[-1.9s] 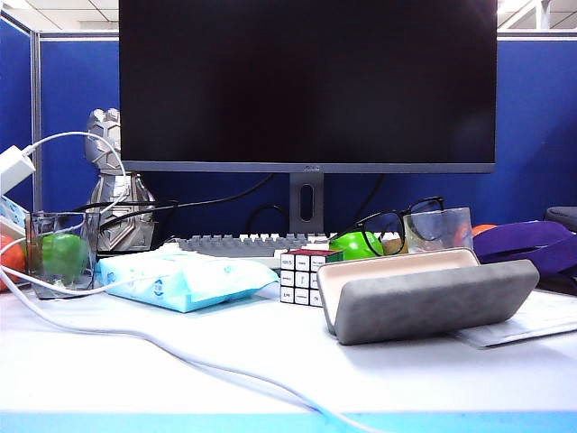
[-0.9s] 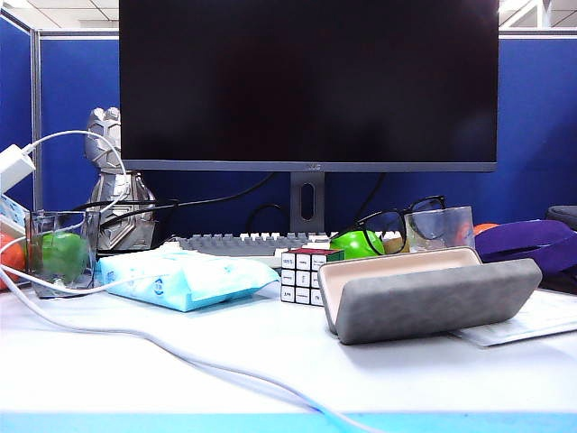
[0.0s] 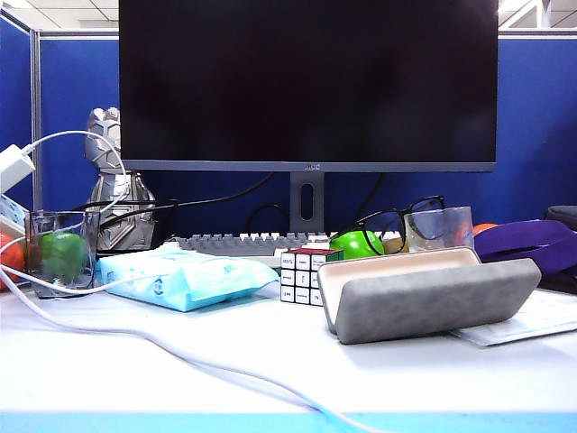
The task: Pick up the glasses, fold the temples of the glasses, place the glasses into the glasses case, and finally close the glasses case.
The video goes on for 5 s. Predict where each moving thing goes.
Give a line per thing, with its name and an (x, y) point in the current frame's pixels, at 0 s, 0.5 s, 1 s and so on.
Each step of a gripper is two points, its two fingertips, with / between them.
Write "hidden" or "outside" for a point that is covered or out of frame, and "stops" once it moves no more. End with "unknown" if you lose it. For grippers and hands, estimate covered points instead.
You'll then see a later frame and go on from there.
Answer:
black-framed glasses: (398, 226) (398, 226) (398, 226) (398, 226) (399, 226) (401, 225) (400, 226) (402, 226) (400, 222) (390, 196) (379, 126)
frosted clear cup: (440, 240) (440, 240) (440, 240) (440, 240) (440, 240) (440, 240) (440, 240) (440, 240) (437, 241) (426, 244) (424, 244)
robot's left gripper: outside outside (151, 18)/(154, 16) (162, 10)/(165, 8) (162, 8)/(165, 6) (162, 8)/(166, 6) (163, 8)/(166, 6) (163, 8)/(166, 6) (163, 8)/(166, 6) (163, 8)/(166, 6) (167, 5)/(170, 3)
robot's right gripper: outside outside (463, 47)/(465, 48) (441, 97)/(443, 98) (407, 175)/(432, 179) (410, 211)/(428, 213) (421, 204)/(424, 204) (408, 183)/(435, 184) (411, 222)/(433, 222) (423, 206)/(426, 206) (405, 143)/(407, 143)

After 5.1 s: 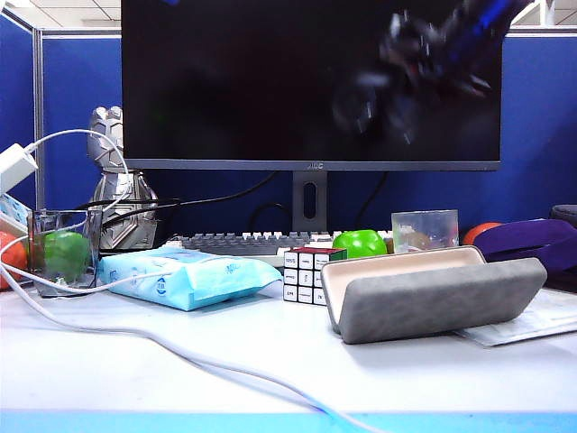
black-framed glasses: (375, 106) (331, 14) hidden hidden hidden hidden hidden hidden hidden hidden hidden
robot's right gripper: (390, 119)/(393, 120) (319, 7)/(320, 9) outside outside outside outside stops

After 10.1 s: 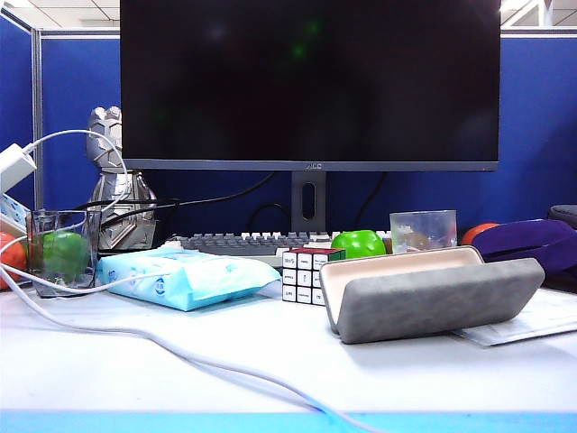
black-framed glasses: hidden hidden hidden hidden hidden hidden hidden (335, 131) (372, 196) (391, 233) (404, 253)
robot's left gripper: outside outside outside outside outside outside outside (379, 159)/(385, 154) (401, 207)/(409, 208) (415, 235)/(423, 237) (406, 252)/(421, 259)

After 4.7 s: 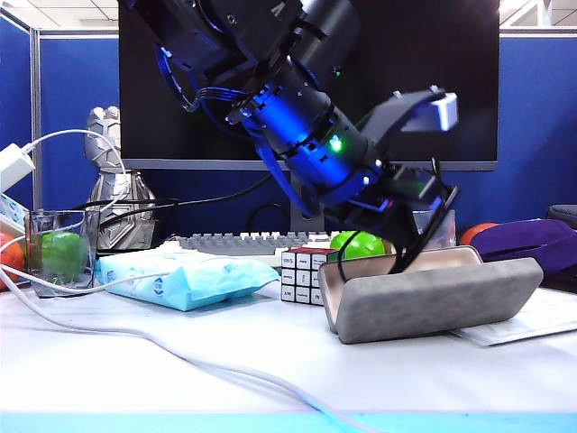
black-framed glasses: (398, 235) (408, 263) (412, 275) (412, 275) (412, 275) (412, 275) (412, 275) (413, 275) (420, 274) (404, 257) (371, 253)
gray glasses case: (428, 294) (428, 294) (428, 294) (428, 294) (428, 294) (428, 294) (428, 294) (430, 294) (433, 288) (412, 266) (378, 258)
robot's left gripper: (415, 246)/(423, 249) (407, 252)/(421, 259) (411, 213)/(439, 221) (379, 121)/(382, 121) (276, 133)/(279, 133) (280, 229)/(282, 228) (321, 262)/(337, 257) (350, 269)/(363, 263) (367, 278)/(373, 275) (352, 260)/(358, 258) (313, 226)/(319, 228)
robot's right gripper: outside outside outside outside (453, 117)/(456, 117) (437, 169)/(440, 169) (448, 156)/(451, 157) (456, 90)/(459, 91) (450, 75)/(453, 76) (443, 73)/(445, 74) (415, 63)/(418, 64)

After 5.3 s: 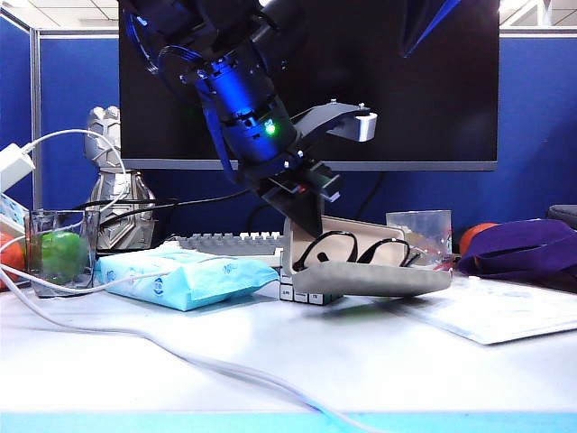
black-framed glasses: (355, 257) (349, 258) (356, 256) (364, 254) (369, 253) (371, 253) (371, 253) (372, 253) (373, 255) (374, 241) (380, 244)
gray glasses case: (362, 259) (356, 258) (363, 258) (370, 257) (376, 255) (379, 255) (379, 255) (379, 254) (378, 255) (374, 255) (365, 254)
robot's left gripper: (316, 230)/(322, 234) (309, 228)/(315, 232) (332, 229)/(338, 233) (320, 228)/(326, 232) (326, 226)/(333, 230) (329, 226)/(335, 230) (329, 225)/(336, 229) (329, 225)/(336, 229) (329, 226)/(335, 230) (322, 226)/(328, 230) (316, 225)/(323, 229)
robot's right gripper: (402, 55)/(404, 55) (444, 95)/(447, 95) (423, 148)/(426, 150) (408, 193)/(433, 219) (400, 199)/(423, 228) (400, 210)/(417, 232) (401, 235)/(418, 257) (400, 234)/(415, 256) (398, 242)/(400, 245) (392, 218)/(394, 222) (407, 229)/(410, 233)

